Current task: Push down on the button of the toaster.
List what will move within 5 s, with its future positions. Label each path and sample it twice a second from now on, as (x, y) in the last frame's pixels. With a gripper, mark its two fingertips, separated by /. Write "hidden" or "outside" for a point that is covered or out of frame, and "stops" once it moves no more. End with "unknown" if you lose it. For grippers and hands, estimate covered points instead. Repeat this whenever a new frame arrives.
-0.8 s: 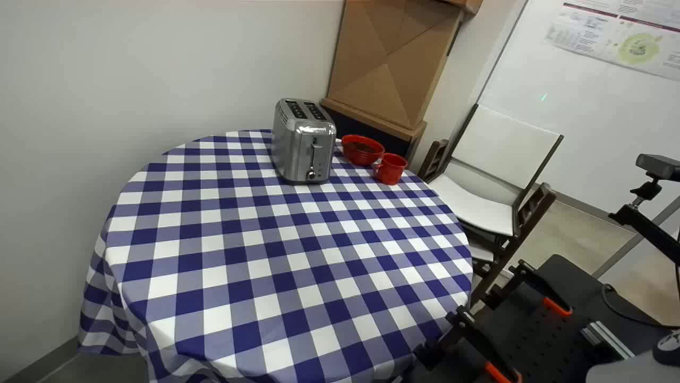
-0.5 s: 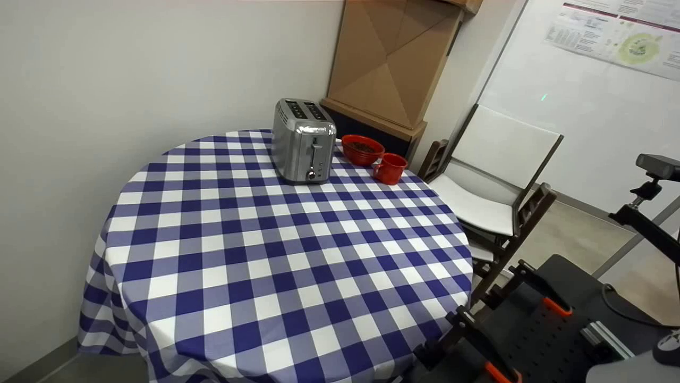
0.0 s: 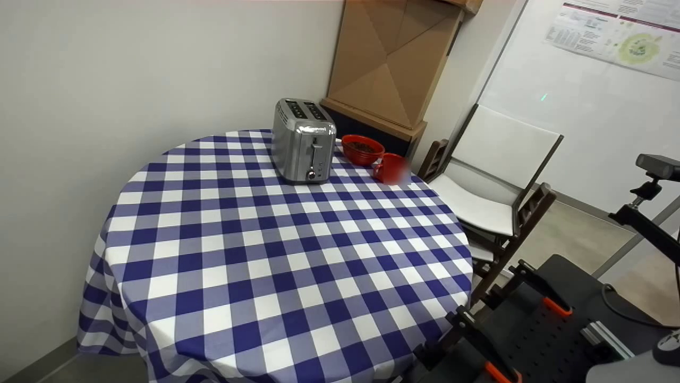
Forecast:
toaster lever: (318, 146) (318, 146) (318, 146) (318, 146) (318, 146) (318, 146) (318, 146) (318, 146) (318, 146) (317, 153) (315, 164)
gripper: outside (347, 18)/outside (336, 34)/(310, 24) (339, 49)/(337, 49) (340, 69)/(340, 69) (333, 89)/(333, 89) (322, 107)/(322, 107) (323, 118)/(322, 118) (321, 133)/(321, 133) (315, 147)/(315, 147) (313, 165)/(313, 165)

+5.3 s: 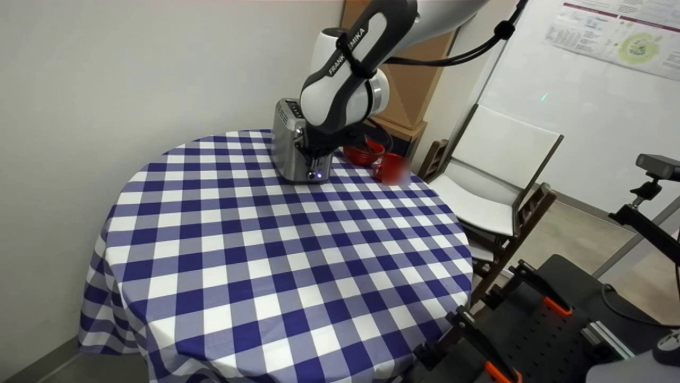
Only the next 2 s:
gripper: (313, 165)/(313, 165) (312, 165)/(312, 165) (297, 135)/(297, 135) (324, 76)/(323, 76) (370, 35)/(346, 28)

